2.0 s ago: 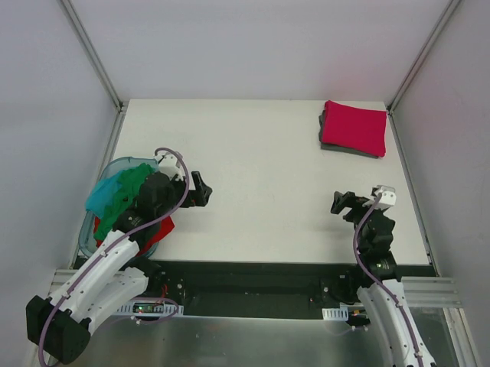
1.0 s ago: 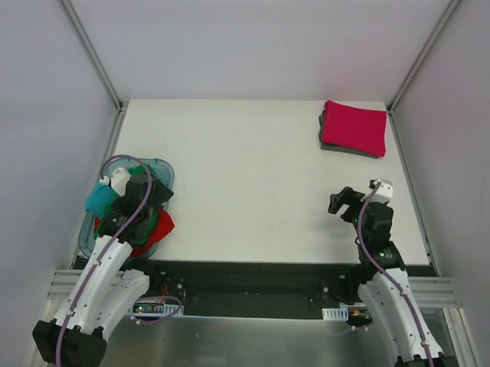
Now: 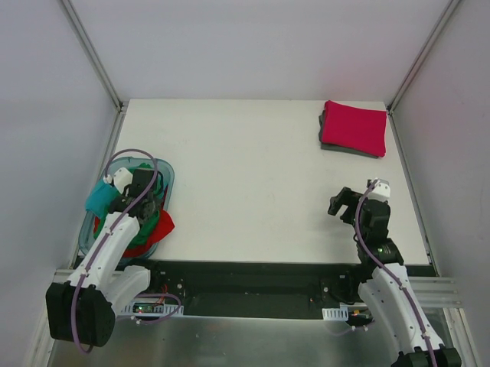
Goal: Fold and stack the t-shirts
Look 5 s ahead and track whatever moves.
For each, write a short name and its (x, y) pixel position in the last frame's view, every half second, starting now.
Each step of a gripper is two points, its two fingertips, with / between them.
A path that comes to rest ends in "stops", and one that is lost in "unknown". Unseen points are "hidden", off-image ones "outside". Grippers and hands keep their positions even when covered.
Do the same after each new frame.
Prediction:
green t-shirt: (129, 204) (138, 200) (195, 138) (244, 165) (264, 187) (264, 187) (260, 180) (282, 177) (292, 178) (293, 176) (269, 157)
robot's left gripper: (149, 206)/(150, 206) (153, 186)/(153, 186) (172, 89)/(172, 89) (218, 125)/(238, 121) (201, 175)/(226, 169) (201, 199)/(225, 194) (199, 197)/(223, 193) (217, 201)/(239, 199) (244, 194)/(249, 194) (223, 152)/(223, 152) (158, 112)/(159, 113)
robot's right gripper: (332, 198)/(356, 206) (332, 197)/(355, 204) (334, 195)/(357, 202) (336, 195)/(359, 203) (304, 208)/(325, 209) (277, 227)/(297, 222) (280, 193)/(280, 193) (330, 149)/(330, 149) (348, 161)/(348, 161) (364, 165)/(364, 165) (403, 162)/(403, 162)

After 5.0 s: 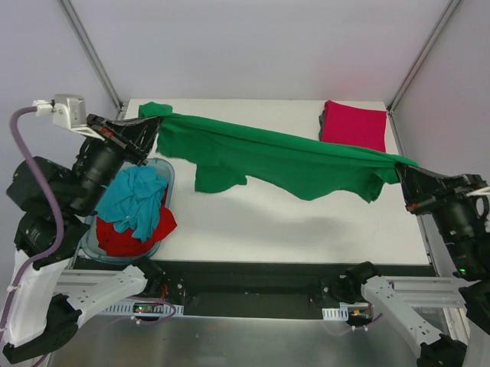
green t-shirt: (269, 157) (264, 164) (272, 125) (267, 157) (260, 193) (261, 192) (267, 187) stops
robot's left gripper: (161, 113)/(162, 113) (181, 102)/(183, 102) (187, 79)/(188, 79) (188, 183)/(198, 182) (193, 192)/(219, 191) (203, 192)/(228, 189) (212, 200)/(237, 196) (210, 192)/(236, 189) (197, 251)/(213, 250) (193, 259)/(206, 257) (202, 259)/(203, 259)
robot's right gripper: (401, 161)/(401, 161) (372, 148)/(372, 148) (364, 113)/(364, 113) (345, 196)/(354, 199) (326, 199)/(351, 206) (307, 206)/(330, 213) (325, 189)/(346, 200) (336, 184)/(359, 195) (345, 204)/(368, 217) stops

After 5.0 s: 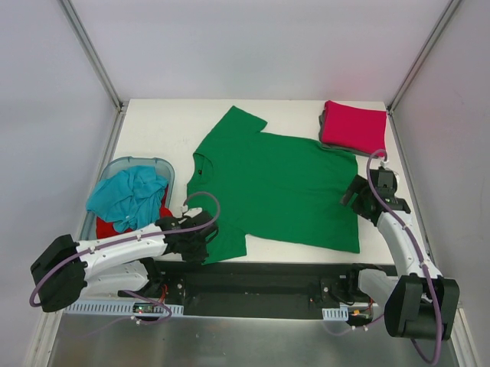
green t-shirt: (269, 185) (271, 184) (273, 183) (273, 183) (273, 181) (273, 176) (268, 169) stops
robot's left gripper: (202, 259)/(203, 259) (220, 242)/(221, 242) (221, 227)/(221, 226) (220, 222)/(220, 222) (222, 214)/(223, 213) (220, 181)/(220, 181) (215, 162)/(216, 162) (204, 149)/(224, 144) (213, 163)/(236, 157) (215, 179)/(238, 173) (213, 185)/(235, 178)
robot's right gripper: (345, 202)/(368, 215) (346, 221)/(366, 240) (339, 232)/(354, 252) (345, 235)/(352, 245) (349, 240)/(349, 240) (349, 220)/(349, 220) (352, 203)/(352, 203) (353, 184)/(365, 194) (331, 185)/(353, 197) (329, 172)/(350, 182) (312, 192)/(335, 199)

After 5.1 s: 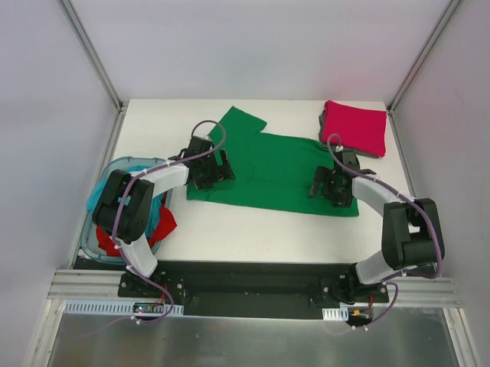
green t-shirt: (268, 168) (270, 193) (263, 211) (263, 211) (263, 211) (263, 211) (263, 211) (263, 212) (263, 212) (263, 212) (266, 214)
robot's left gripper: (212, 187)/(234, 179) (211, 220)/(233, 212) (198, 223)/(224, 217) (202, 145)/(226, 139) (207, 143)/(219, 141) (214, 145)/(218, 145) (217, 146)/(217, 146) (218, 155)/(218, 155) (218, 151)/(219, 151) (217, 154)/(217, 154) (213, 166)/(214, 166)
robot's right gripper: (311, 197)/(334, 204) (320, 218)/(343, 229) (328, 220)/(352, 232) (339, 190)/(363, 202) (344, 181)/(367, 192) (345, 181)/(368, 192) (344, 179)/(367, 189) (341, 166)/(358, 173) (342, 171)/(351, 175) (346, 175)/(346, 175) (348, 178)/(348, 178)

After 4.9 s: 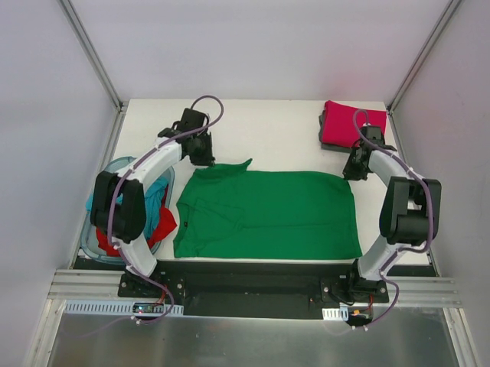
green t-shirt: (266, 213) (269, 220) (269, 224) (268, 226) (266, 227) (268, 227) (269, 228) (269, 228) (269, 228) (274, 206) (268, 190)
robot's left gripper: (214, 164)/(214, 164) (201, 191)/(202, 191) (195, 205)/(196, 205) (194, 227)/(194, 226) (183, 230)/(206, 223) (204, 221)/(228, 216) (200, 233)/(225, 228) (200, 211)/(225, 207) (213, 210)/(237, 203) (231, 163)/(251, 152) (267, 127)/(277, 111)
robot's right gripper: (347, 178)/(347, 178) (351, 183)/(351, 183) (355, 184)/(355, 184) (354, 191)/(354, 191) (352, 189)/(374, 198) (314, 199)/(335, 206) (330, 202)/(354, 210) (326, 197)/(348, 205) (318, 204)/(338, 212) (313, 208)/(334, 217) (269, 241)/(290, 242)

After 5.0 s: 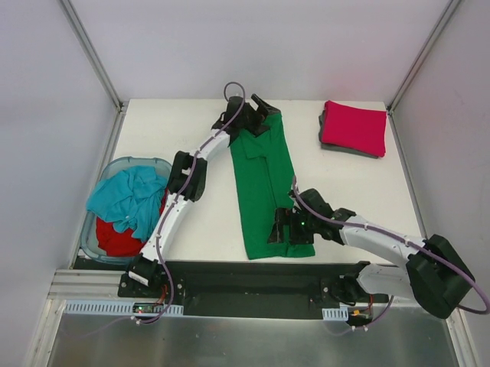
green t-shirt: (267, 189) (266, 186) (266, 185) (266, 185) (266, 185) (266, 185) (266, 185) (266, 186) (266, 178) (264, 162) (263, 158)
robot's left gripper: (267, 127)/(277, 110) (269, 121)/(282, 109) (258, 107)/(275, 102) (223, 238)/(245, 236) (236, 249)/(244, 248) (241, 252)/(242, 252) (241, 252)/(242, 252) (242, 252)/(242, 252) (248, 228)/(248, 228) (244, 182)/(244, 181) (238, 163)/(239, 163)
robot's right gripper: (268, 242)/(289, 242) (265, 244)/(287, 242) (278, 211)/(299, 215) (296, 224)/(313, 234) (293, 233)/(314, 244) (294, 238)/(313, 247) (301, 249)/(303, 250) (304, 250)/(304, 250) (296, 225)/(296, 225) (293, 178)/(293, 178) (289, 160)/(289, 160)

